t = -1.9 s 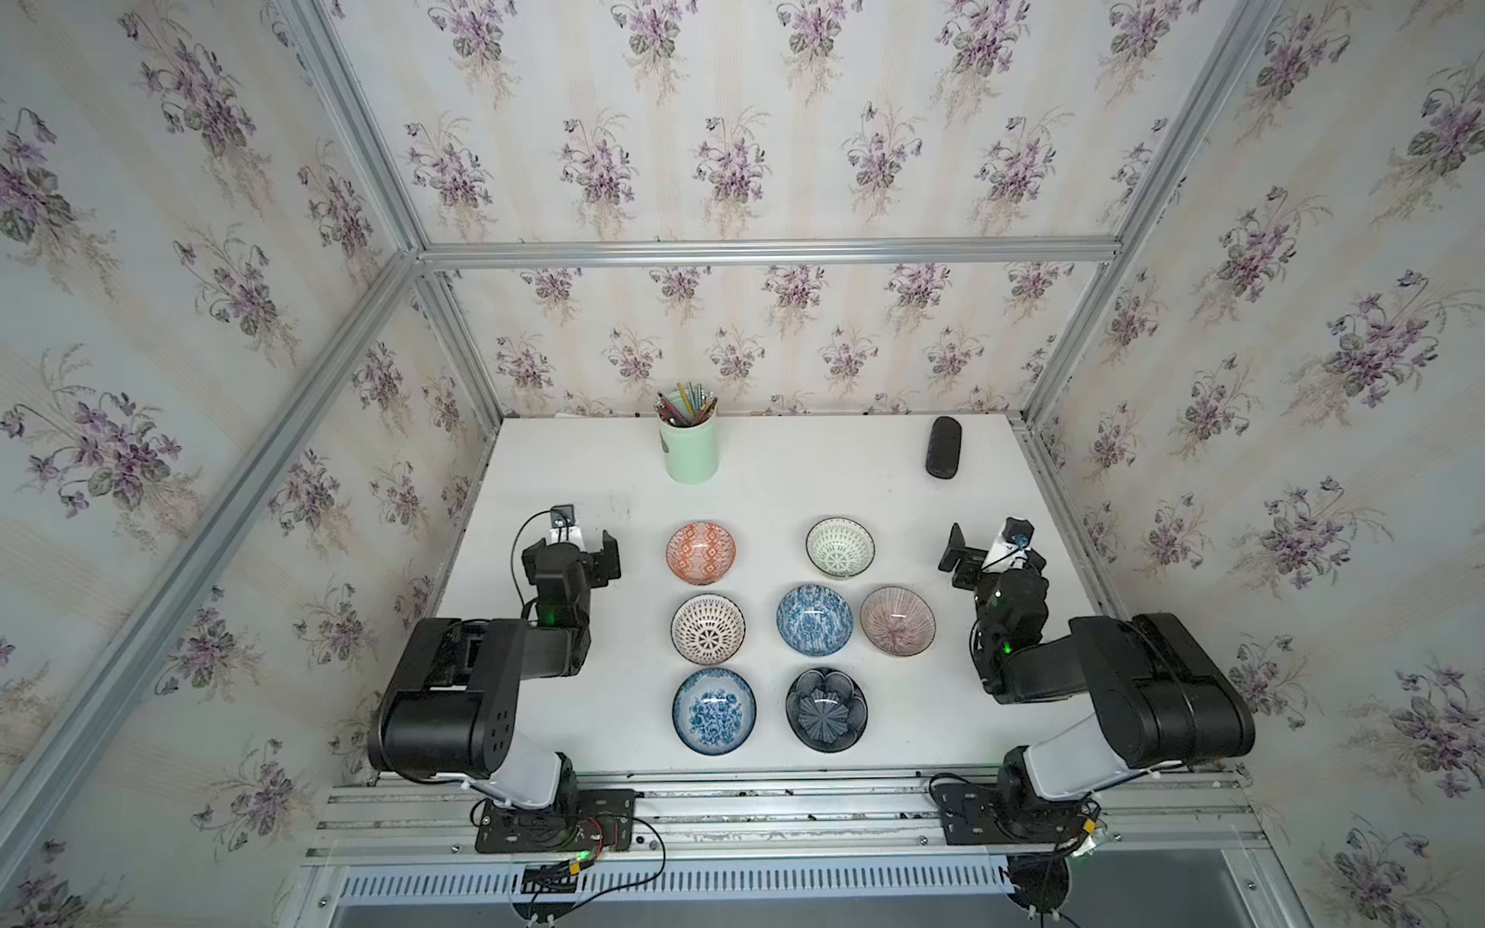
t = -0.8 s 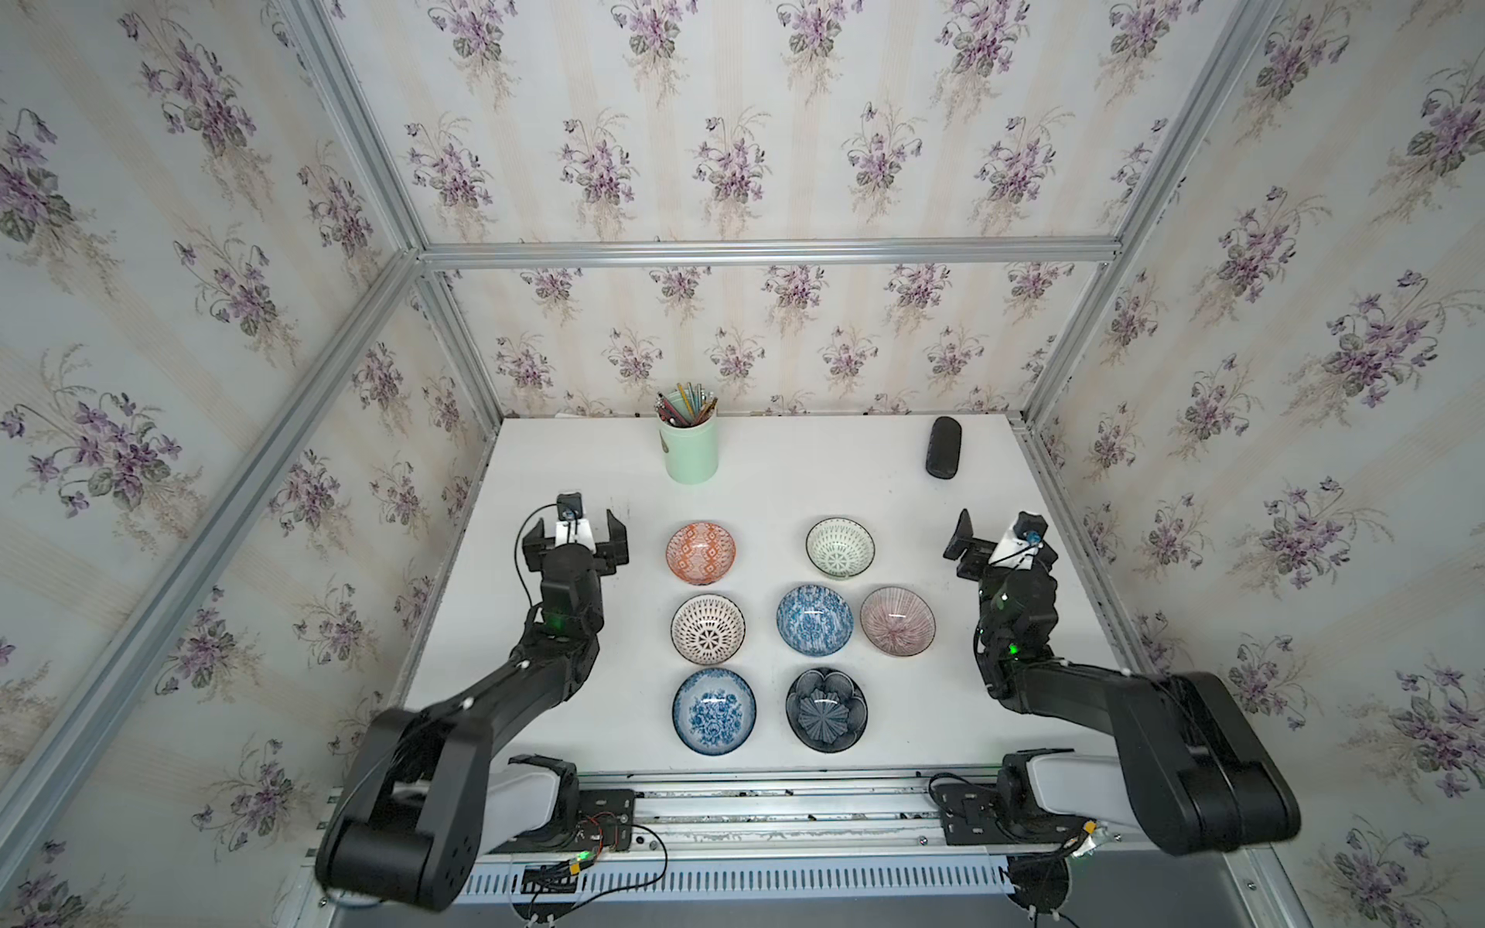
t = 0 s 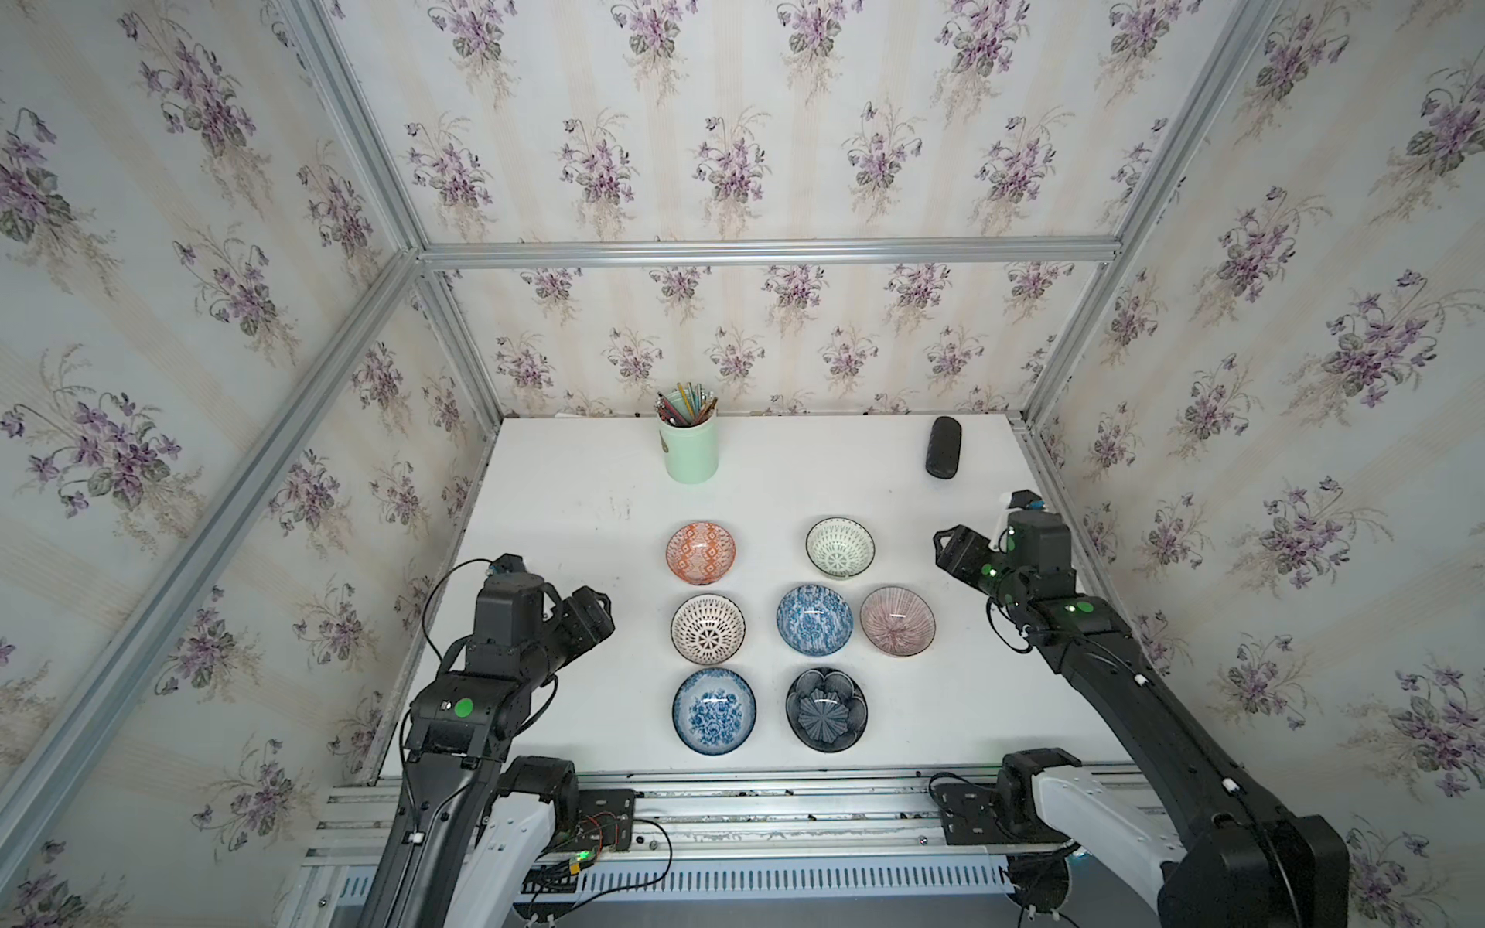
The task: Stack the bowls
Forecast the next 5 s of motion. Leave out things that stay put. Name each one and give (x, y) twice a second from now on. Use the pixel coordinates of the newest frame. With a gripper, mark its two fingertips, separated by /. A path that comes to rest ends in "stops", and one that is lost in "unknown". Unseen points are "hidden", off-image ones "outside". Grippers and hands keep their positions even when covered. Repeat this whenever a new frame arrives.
pink patterned bowl: (898, 619) (898, 619) (894, 618) (898, 606) (863, 591) (819, 591) (765, 612) (732, 625) (729, 623) (721, 616) (708, 608)
robot's left gripper: (561, 629)/(606, 599) (571, 635)/(615, 605) (571, 635)/(614, 606) (571, 636)/(613, 608) (605, 601)/(641, 582) (678, 584)/(709, 579) (686, 611)/(706, 609) (692, 624)/(701, 623) (692, 623)/(696, 623) (685, 618)/(689, 617) (670, 613)/(673, 612)
robot's right gripper: (938, 535)/(972, 554) (917, 607)/(941, 622) (919, 616)/(929, 622) (923, 620)/(926, 622) (924, 584)/(927, 585) (818, 599)/(821, 598) (768, 613)/(771, 612) (764, 611)/(768, 610) (762, 611)/(765, 610) (747, 592)/(786, 582) (812, 567)/(850, 563)

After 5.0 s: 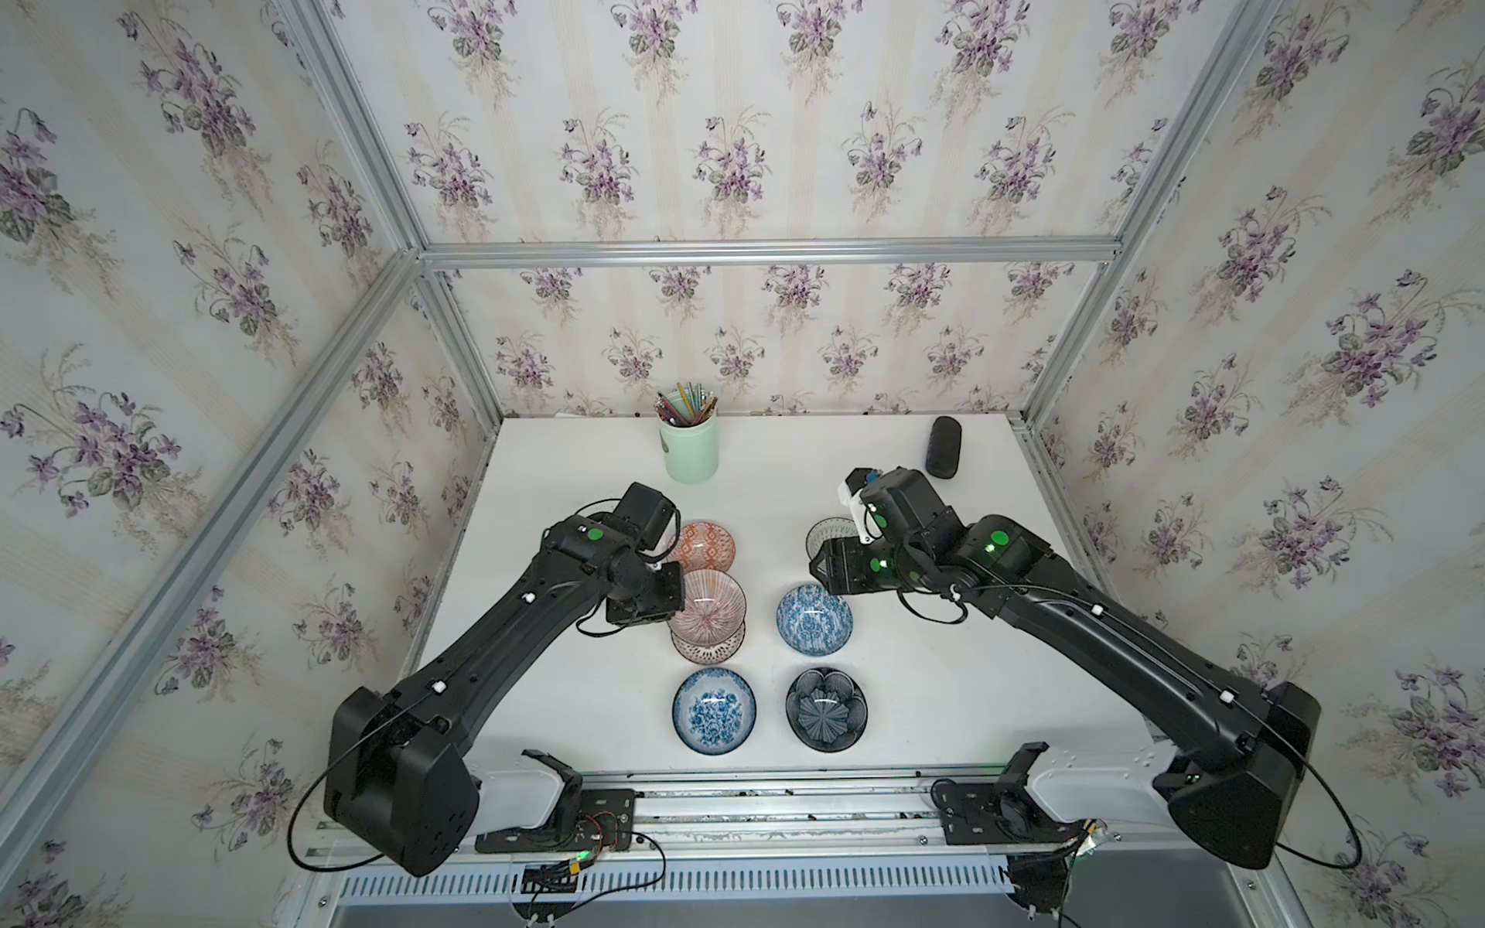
robot's right gripper: (812, 567)/(850, 564) (820, 576)/(857, 573) (818, 582)/(854, 579) (818, 584)/(854, 581) (817, 585)/(853, 582) stops

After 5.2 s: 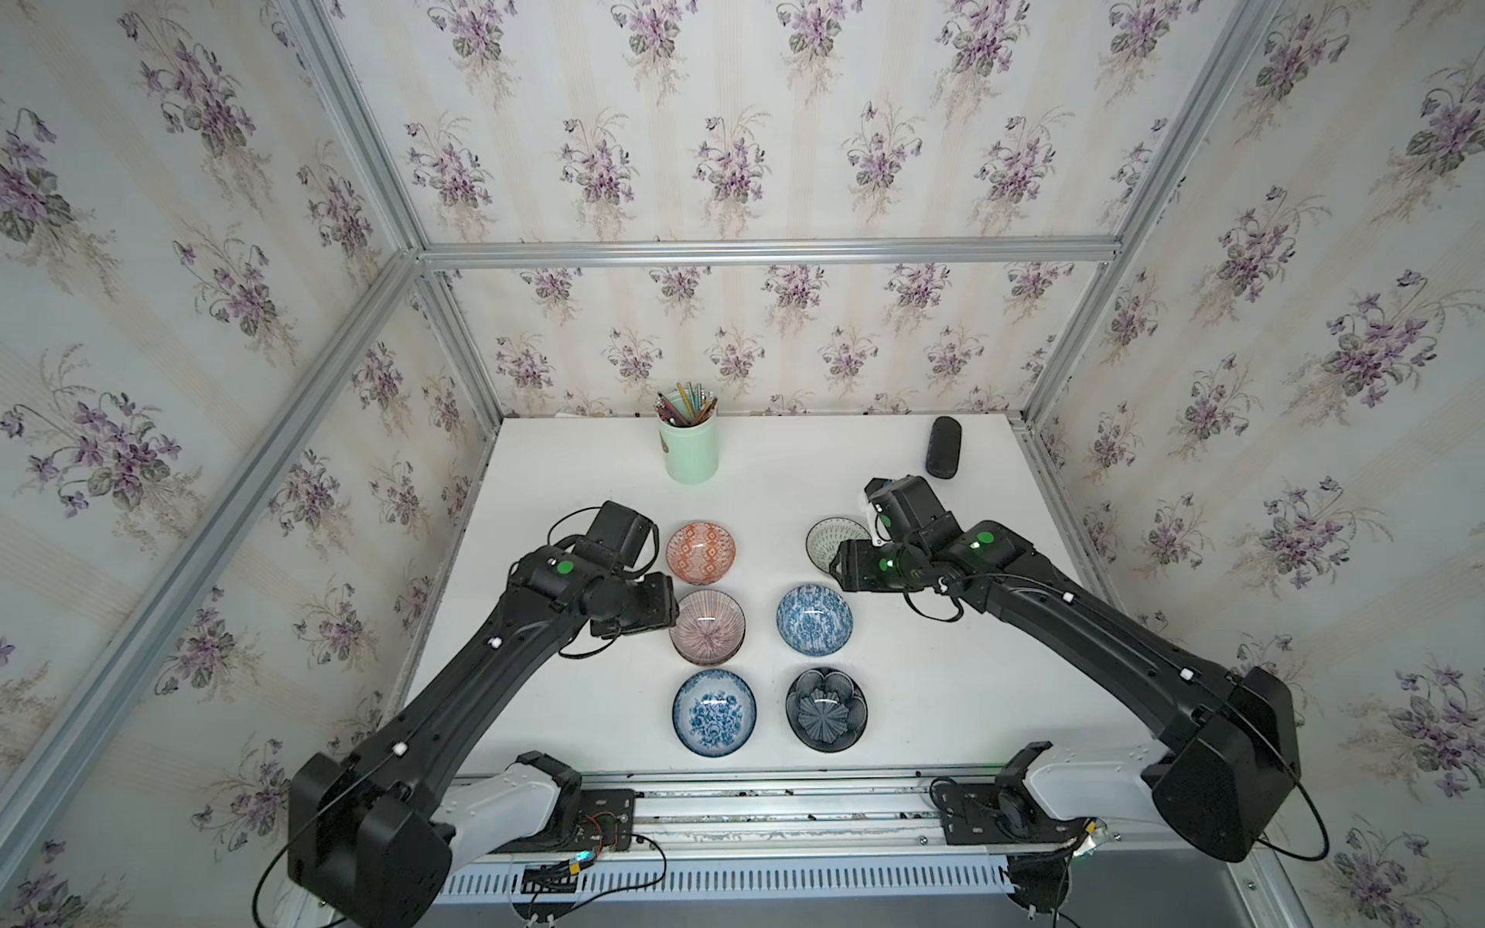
green and white patterned bowl: (840, 548) (840, 548) (840, 548) (840, 548) (840, 546) (840, 533) (827, 528) (790, 568) (752, 611) (733, 618) (726, 619)
robot's left gripper: (641, 620)/(678, 613) (619, 644)/(657, 634) (619, 644)/(656, 635) (619, 644)/(654, 635) (620, 643)/(655, 634) (619, 642)/(655, 633) (636, 610)/(671, 601) (662, 598)/(694, 591) (681, 606)/(705, 601) (689, 617)/(701, 615) (687, 620)/(689, 620)
robot's right gripper: (832, 569)/(868, 569) (864, 541)/(891, 548) (861, 547)/(880, 552) (866, 550)/(875, 552) (867, 550)/(873, 552) (869, 546)/(873, 547) (866, 527)/(869, 528) (821, 561)/(825, 561) (778, 602)/(782, 600) (763, 601)/(767, 599) (755, 603)/(759, 602)

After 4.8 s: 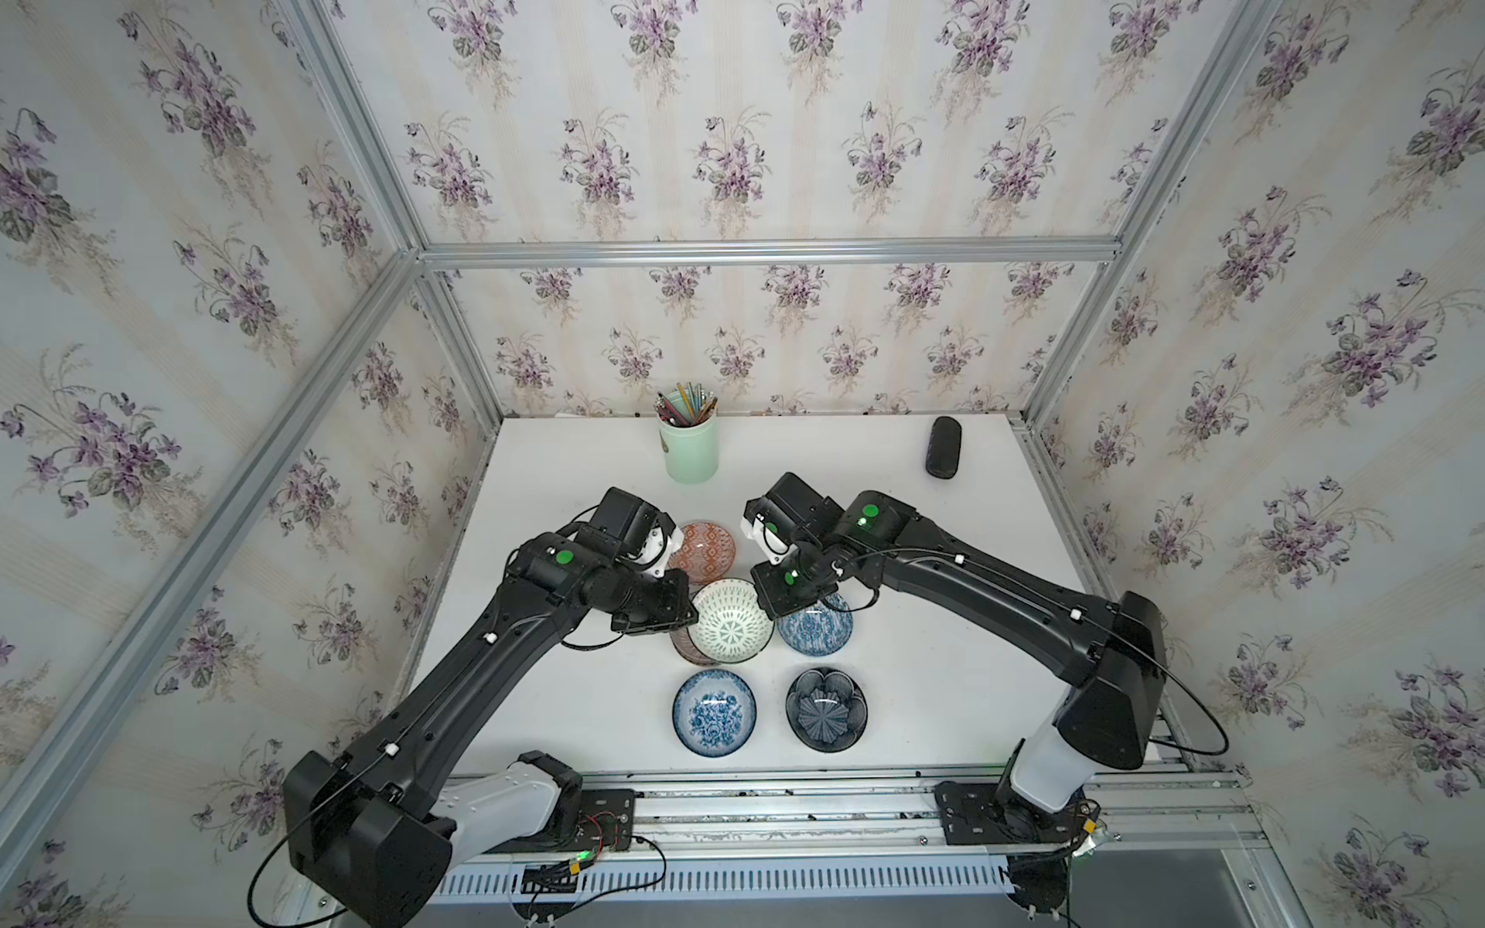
robot's right gripper: (761, 603)/(765, 602) (744, 604)/(762, 598) (764, 555)/(799, 546) (790, 566)/(822, 559) (791, 573)/(822, 566) (790, 574)/(820, 568) stops

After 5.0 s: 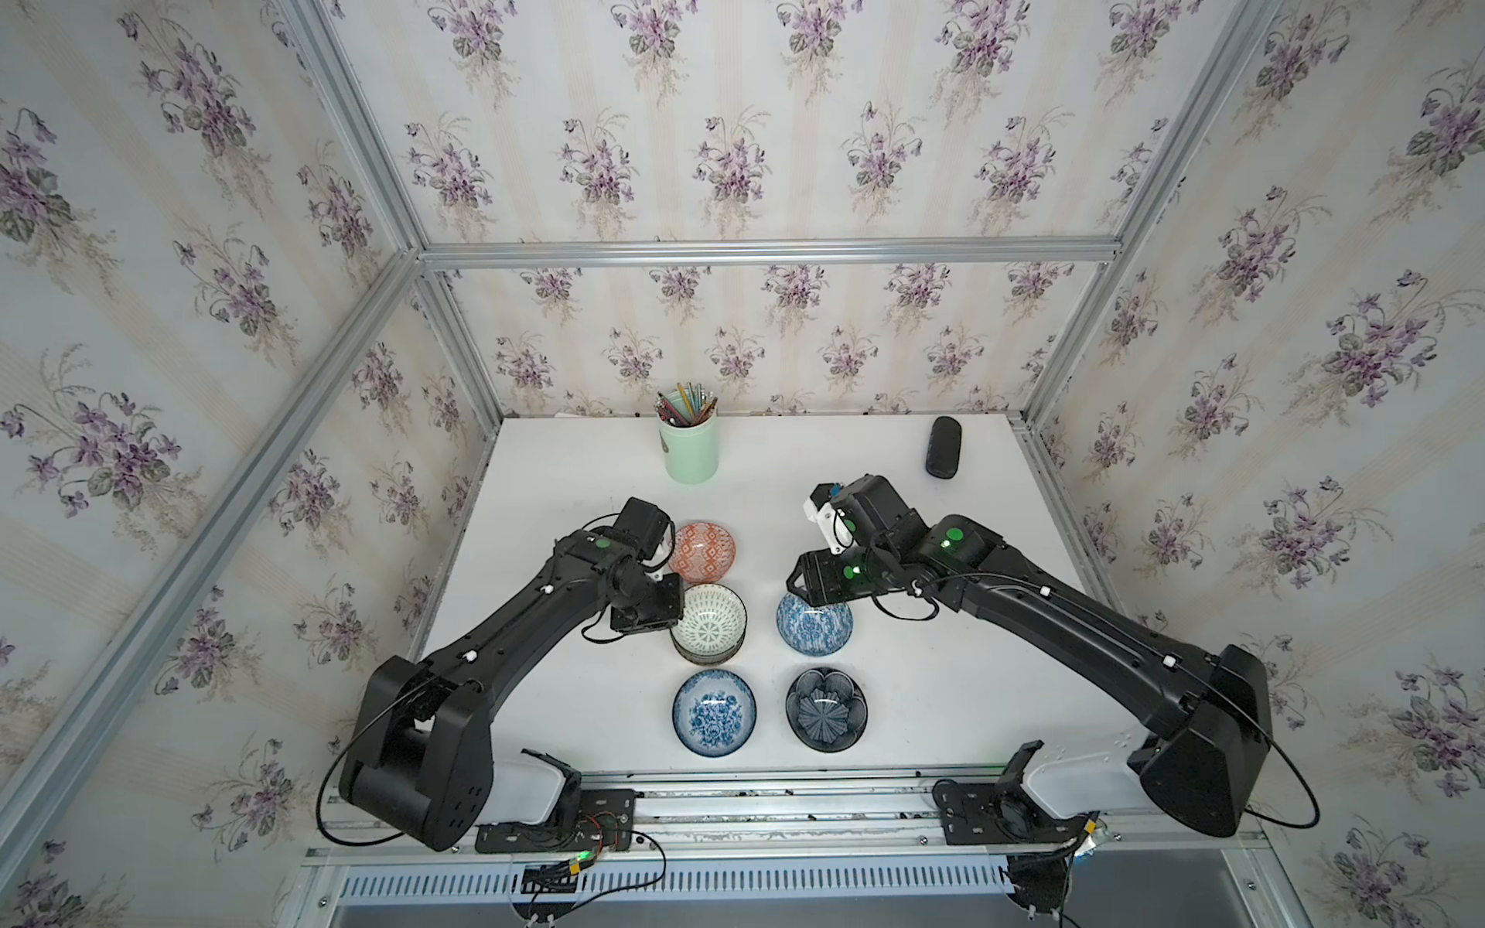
dark navy petal-patterned bowl: (826, 710) (826, 710) (826, 710) (826, 710) (826, 710) (826, 710) (826, 710) (826, 706) (807, 678) (771, 643) (750, 632)
robot's left gripper: (673, 623)/(676, 622) (671, 622)/(678, 621) (661, 615)/(671, 613) (648, 646)/(662, 642) (643, 661)/(658, 656) (643, 661)/(659, 656) (642, 662)/(658, 657) (642, 660)/(658, 655) (658, 638)/(674, 633) (685, 610)/(701, 608) (690, 619)/(705, 618)
robot's right gripper: (789, 585)/(819, 580) (789, 586)/(818, 580) (792, 590)/(823, 585) (845, 657)/(869, 653) (852, 696)/(870, 694) (855, 700)/(865, 699) (858, 703)/(861, 703) (857, 702)/(860, 701) (842, 670)/(845, 670) (802, 629)/(805, 628) (781, 617)/(784, 617)

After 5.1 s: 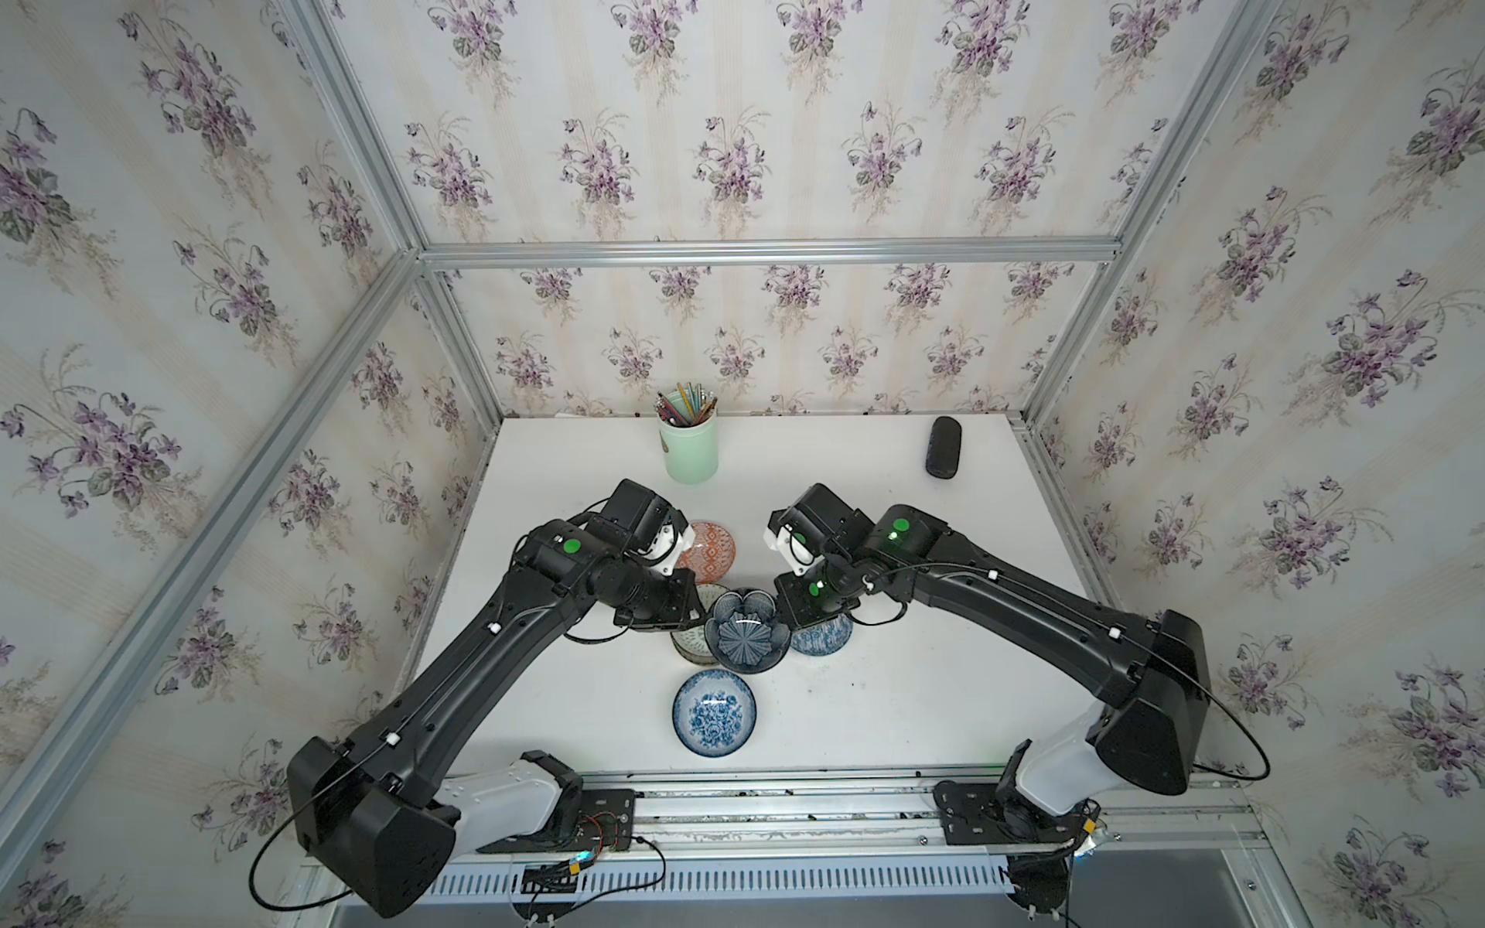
dark navy petal-patterned bowl: (747, 631) (749, 631) (742, 631) (738, 630) (725, 625) (708, 616) stops
robot's left gripper: (691, 620)/(706, 619) (702, 623)/(711, 623) (703, 623)/(710, 623) (702, 625)/(706, 625) (690, 618)/(693, 618) (668, 614)/(671, 614) stops
robot's right gripper: (780, 617)/(783, 616) (782, 617)/(785, 616) (774, 617)/(777, 616) (771, 617)/(774, 616) (744, 600)/(776, 589) (762, 595)/(795, 582) (770, 603)/(801, 590) stops

